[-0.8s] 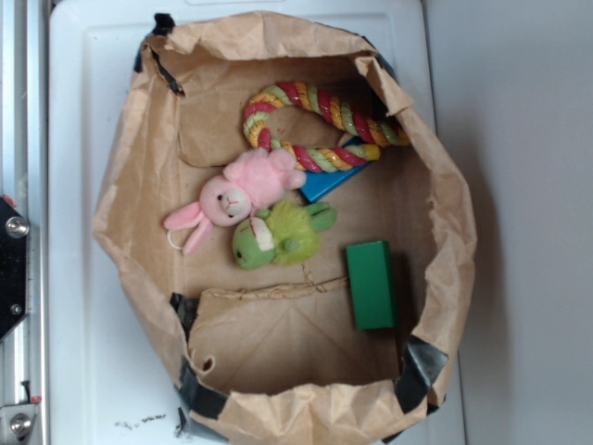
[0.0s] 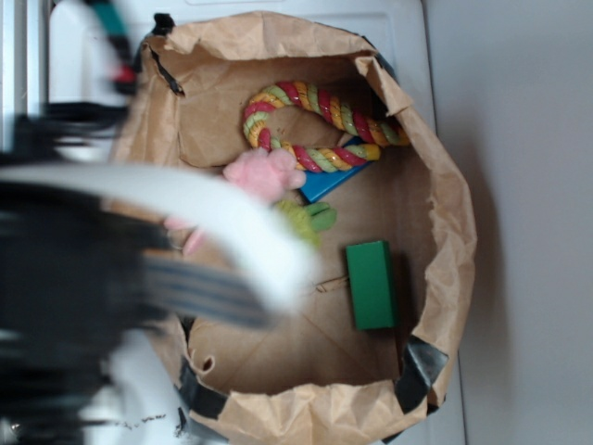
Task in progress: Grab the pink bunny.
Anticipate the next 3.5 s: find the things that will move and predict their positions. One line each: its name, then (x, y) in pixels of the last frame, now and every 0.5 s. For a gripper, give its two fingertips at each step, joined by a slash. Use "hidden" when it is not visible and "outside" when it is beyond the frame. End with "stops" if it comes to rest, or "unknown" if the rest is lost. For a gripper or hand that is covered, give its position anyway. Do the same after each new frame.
pink plush bunny: (241, 192) hidden (241, 192) (241, 192) (259, 183) (264, 184) (237, 199) (257, 213)
green plush toy: (281, 235) hidden (281, 235) (281, 235) (330, 231) stops
multicolored twisted rope cane: (317, 126) (317, 126) (317, 126) (317, 126) (329, 121) (333, 121) (330, 121) (328, 121)
black robot gripper: (42, 241)/(42, 334) (230, 153)/(235, 244) (247, 151)/(254, 235) (244, 153)/(256, 228) (285, 145)/(295, 210) (294, 159)/(301, 199) (263, 169)/(271, 209) (281, 175)/(290, 224)

